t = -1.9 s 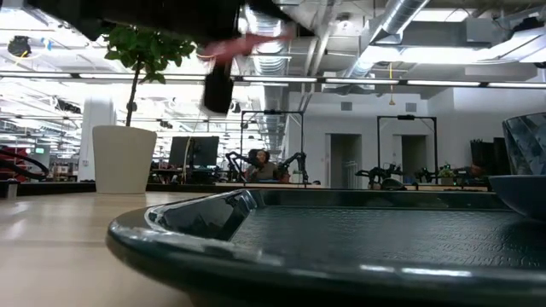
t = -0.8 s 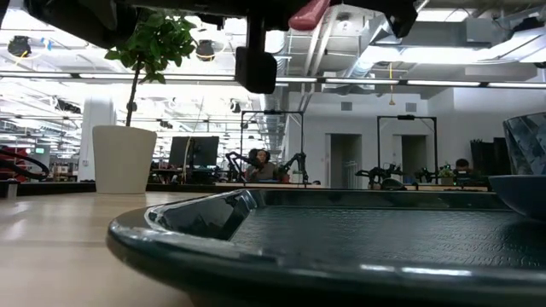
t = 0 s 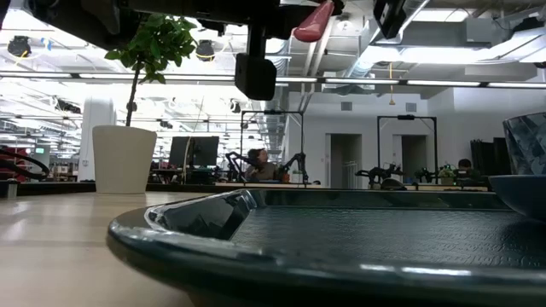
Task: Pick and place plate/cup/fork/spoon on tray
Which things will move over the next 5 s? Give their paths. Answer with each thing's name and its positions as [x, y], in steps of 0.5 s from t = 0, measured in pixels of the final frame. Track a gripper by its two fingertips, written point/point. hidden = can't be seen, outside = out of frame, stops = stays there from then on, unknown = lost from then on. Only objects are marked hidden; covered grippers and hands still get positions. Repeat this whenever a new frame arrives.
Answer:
fork with pink handle: [321, 15] [333, 46] [398, 126] [471, 81] [478, 184] [444, 223] [448, 239] [435, 239] stops
robot's left gripper: [342, 7]/[342, 7] [354, 41]/[363, 9] [356, 76]/[374, 25] [364, 64]/[381, 7] [320, 28]/outside [260, 2]/outside [257, 8]/outside [257, 9]/outside [256, 12]/outside [239, 38]/outside [121, 104]/[148, 77]
robot's right gripper: outside [354, 37]/[354, 37] [385, 60]/[385, 61] [416, 54]/[416, 54] [389, 123]/[389, 123] [359, 160]/[359, 160] [355, 190]/[354, 196] [357, 185]/[354, 198] [360, 181]/[356, 201] [365, 157]/[361, 174] [388, 105]/[384, 119]

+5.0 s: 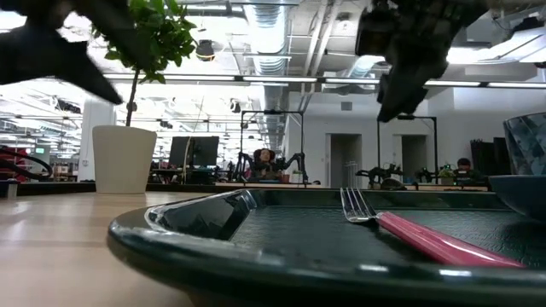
spoon with orange handle: hidden hidden hidden [21, 201] [101, 46] hidden hidden hidden hidden hidden hidden
robot's left gripper: [121, 104]/[148, 77] outside outside outside outside outside outside outside outside outside outside
robot's right gripper: [388, 105]/[384, 119] [409, 100]/[401, 116] [411, 99]/[403, 116] [407, 99]/[400, 114] [374, 8]/[369, 31] outside outside outside outside outside outside

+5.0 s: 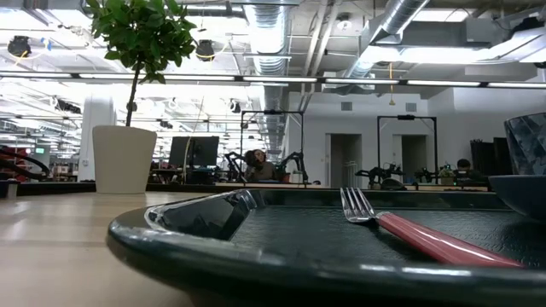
spoon with orange handle: hidden hidden hidden [401, 26] [372, 98] [335, 189] [318, 207] [266, 225] [295, 228] [301, 229] [301, 229]
robot's left gripper: outside outside outside outside outside outside outside outside outside [285, 44]/outside [298, 101]/[341, 70]
robot's right gripper: outside outside [461, 25]/[460, 25] [427, 52]/[427, 52] [371, 111]/[371, 112] [334, 143]/[334, 143] [327, 144]/[319, 145] [310, 143]/[295, 144] outside outside outside

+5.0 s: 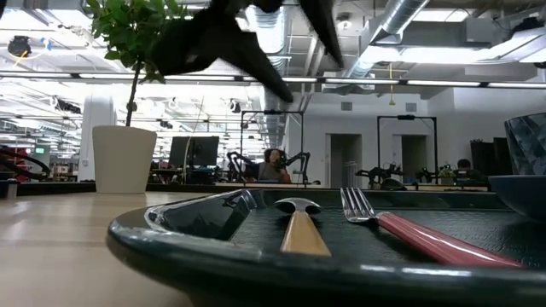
fork with pink handle: [435, 239] [435, 239] [435, 239] [435, 239] [435, 239] [435, 239] [430, 237] [423, 234] [418, 233] stops
spoon with orange handle: [301, 229] [301, 229] [301, 229] [301, 229] [301, 229] [301, 229] [301, 228] [300, 227] [299, 227] [308, 229] [291, 153]
robot's left gripper: [298, 101]/[341, 70] [301, 193]/[352, 185] [281, 200]/[329, 195] [294, 198]/[317, 196] [333, 193]/[368, 185] [380, 175]/[418, 161] [288, 177]/[356, 164] [274, 193]/[344, 184] [278, 218]/[341, 213] [308, 217]/[319, 216] [325, 184]/[325, 184]

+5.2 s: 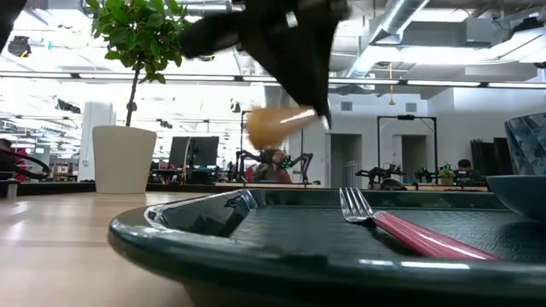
fork with pink handle: [418, 233] [418, 233] [418, 233] [418, 233] [418, 233] [418, 233] [418, 233] [418, 233] [406, 230] [392, 227] [389, 227]
spoon with orange handle: [284, 123] [274, 121] [264, 120] [252, 154] [255, 180] [266, 214] [269, 224] [272, 224] [280, 202] [290, 175] [282, 113]
dark green tray: [348, 244] [348, 244] [348, 244] [348, 244] [348, 244] [348, 244] [348, 244] [348, 244] [344, 243] [338, 242] [337, 242]
robot's left gripper: [319, 122]/[319, 122] [247, 105]/[247, 105] [278, 121]/[278, 121] [262, 175]/[262, 175] [275, 182]/[275, 182] [287, 179]/[294, 179] [274, 136]/[299, 136] [269, 198]/[296, 202] [260, 220]/[281, 224] [302, 195]/[302, 195] outside

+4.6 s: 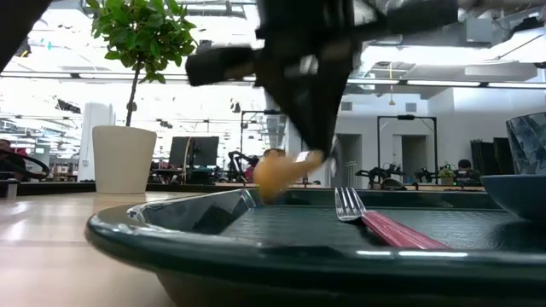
spoon with orange handle: [292, 170] [279, 99] [266, 27] [271, 18] [278, 12] [283, 10] [288, 14] [296, 24] [315, 74] [322, 113] [311, 146]
robot's left gripper: [318, 167]/[318, 167] outside [322, 13]/[322, 13] [308, 4]/[308, 4] outside [312, 5]/[312, 5] [312, 4]/[312, 4] [312, 18]/[312, 19] [305, 6]/outside outside outside
robot's right gripper: outside outside outside outside outside outside/[354, 1] outside/[348, 4] [347, 2]/[347, 3] [363, 53]/[363, 53] [355, 76]/[355, 76] [325, 108]/[325, 108]

